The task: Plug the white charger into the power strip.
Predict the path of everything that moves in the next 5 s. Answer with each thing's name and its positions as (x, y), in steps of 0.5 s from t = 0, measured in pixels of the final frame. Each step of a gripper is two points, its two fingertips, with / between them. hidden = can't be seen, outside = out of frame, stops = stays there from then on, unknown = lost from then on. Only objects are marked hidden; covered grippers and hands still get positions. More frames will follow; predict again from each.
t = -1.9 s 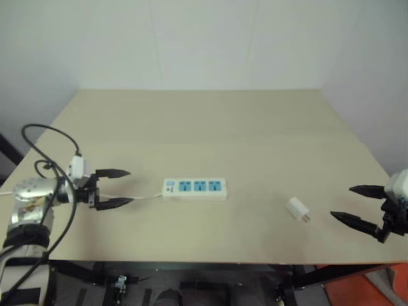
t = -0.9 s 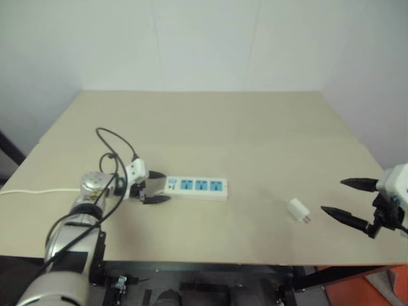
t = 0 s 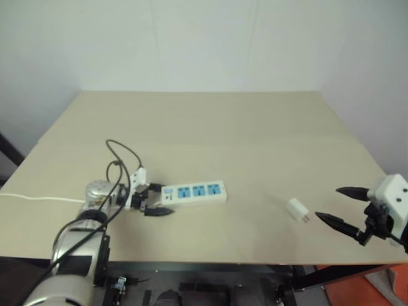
white power strip with blue sockets: (194, 194) (196, 194) (199, 195) (202, 194) (204, 197) (206, 199) (207, 200) (206, 200) (207, 202) (209, 204) (211, 207)
white charger: (298, 209) (299, 211) (301, 213) (303, 214) (301, 213) (303, 213) (303, 214) (306, 211) (278, 198) (234, 189) (203, 185)
left gripper: (171, 187)/(175, 212) (172, 187)/(176, 209) (175, 188)/(179, 210) (178, 189)/(182, 208) (179, 190)/(182, 211) (181, 191)/(183, 213) (181, 191)/(184, 214) (181, 192)/(183, 214) (182, 193)/(184, 215) (183, 194)/(185, 217) (186, 195)/(187, 217)
right gripper: (335, 190)/(315, 213) (333, 187)/(313, 209) (335, 187)/(314, 208) (333, 183)/(311, 204) (322, 171)/(301, 191) (310, 191)/(289, 207) (306, 201)/(288, 213) (303, 200)/(290, 209) (272, 188)/(262, 197) (227, 179)/(221, 188) (195, 175)/(193, 183)

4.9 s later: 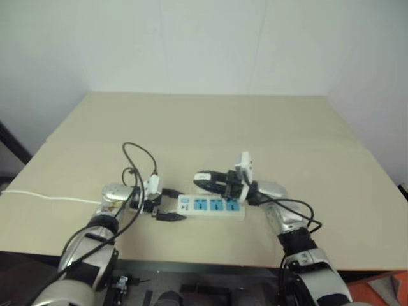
white charger: (203, 184) (201, 188) (199, 192) (202, 193) (205, 194) (203, 194) (200, 194) stops
left gripper: (186, 194)/(187, 217) (186, 195)/(187, 217) (186, 195)/(187, 217) (188, 195)/(189, 217) (189, 194)/(191, 217) (187, 195)/(189, 217) (186, 195)/(187, 217) (186, 196)/(187, 218) (185, 196)/(186, 218) (182, 195)/(183, 218) (169, 191)/(169, 215)
right gripper: (196, 174)/(193, 182) (193, 179)/(191, 187) (191, 183)/(189, 191) (196, 184)/(193, 192) (199, 185)/(196, 193) (196, 185)/(194, 194) (194, 185)/(191, 194) (194, 186)/(191, 195) (194, 187)/(191, 196) (198, 186)/(196, 199) (217, 181)/(214, 199)

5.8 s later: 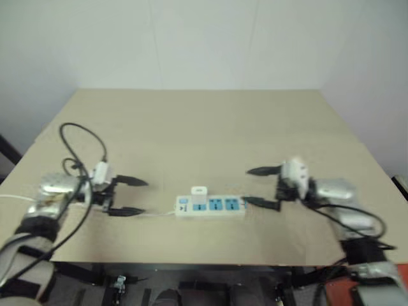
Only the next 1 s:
left gripper: (149, 184)/(146, 211) (139, 186)/(137, 213) (138, 186)/(136, 213)
right gripper: (247, 172)/(243, 198) (276, 185)/(272, 212) (287, 193)/(283, 219)

